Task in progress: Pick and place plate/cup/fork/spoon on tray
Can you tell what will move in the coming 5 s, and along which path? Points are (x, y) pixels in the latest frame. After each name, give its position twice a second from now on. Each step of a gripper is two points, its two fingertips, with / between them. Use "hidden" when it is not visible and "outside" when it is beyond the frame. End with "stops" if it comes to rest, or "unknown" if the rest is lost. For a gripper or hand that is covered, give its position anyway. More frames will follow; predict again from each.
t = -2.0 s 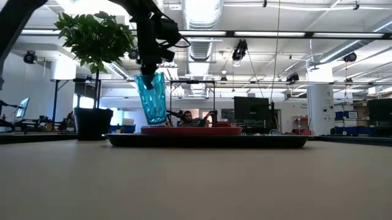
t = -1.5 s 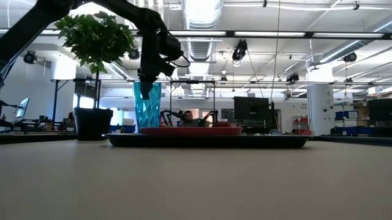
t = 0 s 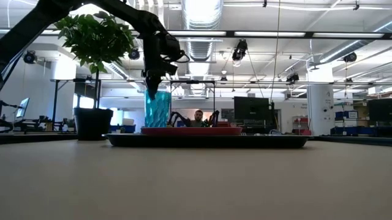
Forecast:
blue translucent cup: (157, 114) (155, 114) (155, 114) (156, 114) (156, 114) (156, 114) (156, 114) (159, 113) (164, 112) (167, 112) (167, 112)
dark tray: (208, 141) (208, 141) (208, 141) (208, 141) (208, 141) (208, 141) (206, 141) (214, 142) (224, 144) (233, 145) (235, 145)
red plate: (191, 132) (191, 132) (191, 132) (191, 132) (191, 132) (191, 132) (190, 132) (194, 132) (199, 132) (202, 133) (203, 133)
metal fork: (243, 134) (243, 134) (243, 134) (243, 134) (243, 134) (243, 134) (243, 134) (252, 135) (264, 135) (272, 136) (273, 136)
robot's left gripper: (153, 95)/(153, 95) (152, 87)/(153, 88) (149, 57)/(150, 57) (140, 9)/(140, 8) outside outside outside outside outside outside (117, 78)/(117, 78)
robot's right gripper: outside outside outside (257, 37)/(257, 37) (268, 97)/(268, 97) (255, 111)/(255, 111) (254, 133)/(254, 133) (260, 136)/(260, 136) (296, 140)/(296, 140) (243, 3)/(243, 3) outside

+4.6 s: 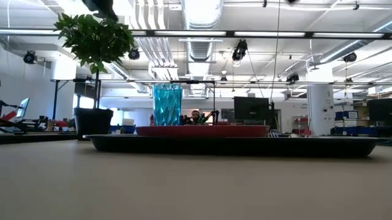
blue translucent cup: (167, 112) (167, 112) (165, 112) (158, 111) (149, 109) (145, 109) (145, 109) (145, 109) (145, 109) (146, 109) (151, 109)
dark tray: (235, 145) (235, 145) (233, 146) (230, 147) (225, 148) (224, 149) (224, 149) (224, 149) (224, 149) (226, 149) (235, 150)
metal fork: (273, 136) (273, 136) (273, 136) (278, 136) (288, 136) (287, 137) (287, 137) (287, 137) (287, 137) (288, 137) (298, 137)
robot's left gripper: (116, 16)/(116, 16) (110, 94)/(110, 94) (103, 137)/(103, 137) (92, 142)/(92, 142) (81, 147)/(81, 147) (75, 147)/(75, 147) (76, 148)/(76, 148) (105, 70)/(105, 70) (106, 48)/(106, 48) stops
robot's right gripper: outside outside outside outside outside outside (321, 24)/(321, 24) (326, 50)/(326, 50) (356, 98)/(356, 98) (365, 112)/(365, 112) outside

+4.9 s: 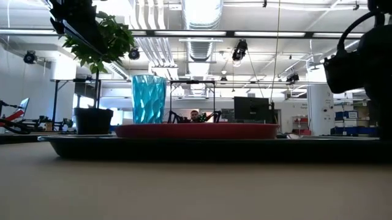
dark tray: (232, 149) (241, 150) stops
robot's left gripper: (105, 49)/(105, 49) (105, 49)/(105, 49) (106, 50)/(106, 50) (103, 15)/(103, 15) (91, 5)/(91, 5) (89, 1)/(89, 1) outside outside outside outside (79, 13)/(79, 13)
robot's right gripper: outside outside (326, 63)/(326, 64) outside outside outside outside outside outside outside outside

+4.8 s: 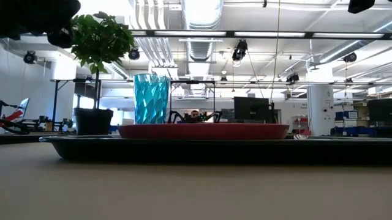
robot's left gripper: (76, 5)/(76, 5) (82, 8)/(82, 8) (83, 14)/(83, 14) (85, 24)/(85, 24) (89, 31)/(89, 31) (89, 31)/(89, 31) (92, 38)/(92, 38) (92, 38)/(92, 38) (92, 38)/(92, 38) (86, 53)/(86, 53) (86, 57)/(86, 57)
robot's right gripper: outside outside outside (347, 1)/(347, 1) (326, 23)/(326, 23) (319, 44)/(319, 44) (314, 57)/(314, 57) (341, 44)/(341, 44) (327, 53)/(327, 53) (322, 57)/(322, 57) (322, 57)/(322, 57)

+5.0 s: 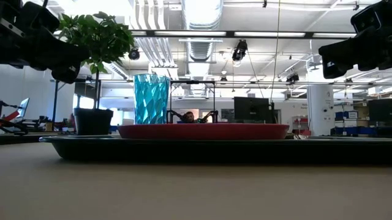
dark tray: (243, 150) (243, 150) (243, 150) (243, 150) (243, 150) (243, 150) (243, 150) (243, 150) (241, 150) (237, 150) (233, 150)
red plate: (203, 133) (203, 133) (203, 133) (203, 133) (203, 133) (203, 133) (203, 133) (203, 133) (202, 133) (198, 133) (194, 133)
metal fork: (300, 137) (300, 137) (300, 137) (300, 137) (300, 137) (300, 137) (300, 137) (300, 137) (299, 137) (295, 137) (291, 137)
robot's left gripper: (86, 57)/(86, 57) (86, 58)/(86, 58) (87, 60)/(87, 60) (87, 62)/(87, 62) (89, 25)/(89, 25) outside outside stops
robot's right gripper: (322, 57)/(322, 57) (322, 57)/(322, 57) (322, 57)/(322, 57) (322, 57)/(322, 57) (324, 1)/(324, 1) (304, 11)/(304, 11) (336, 72)/(336, 72) (361, 119)/(361, 119) (354, 133)/(354, 133) (333, 128)/(333, 128) (289, 57)/(289, 57)

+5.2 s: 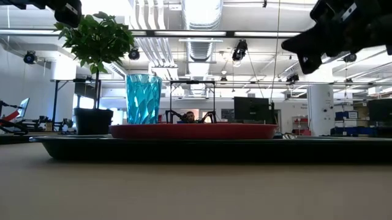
robot's left gripper: outside outside (86, 10)/(86, 10) (85, 13)/(85, 13) (88, 17)/(88, 17) (97, 27)/(97, 27) (70, 15)/(70, 15) (61, 21)/(61, 21) (64, 32)/(64, 32) (77, 37)/(77, 37) (77, 33)/(77, 33)
robot's right gripper: (284, 38)/(284, 38) outside outside (326, 9)/(326, 9) (322, 33)/(322, 33) (322, 33)/(322, 33) (322, 33)/(322, 33) (318, 34)/(318, 34) (316, 35)/(316, 35) (312, 47)/(312, 47) (315, 43)/(315, 43)

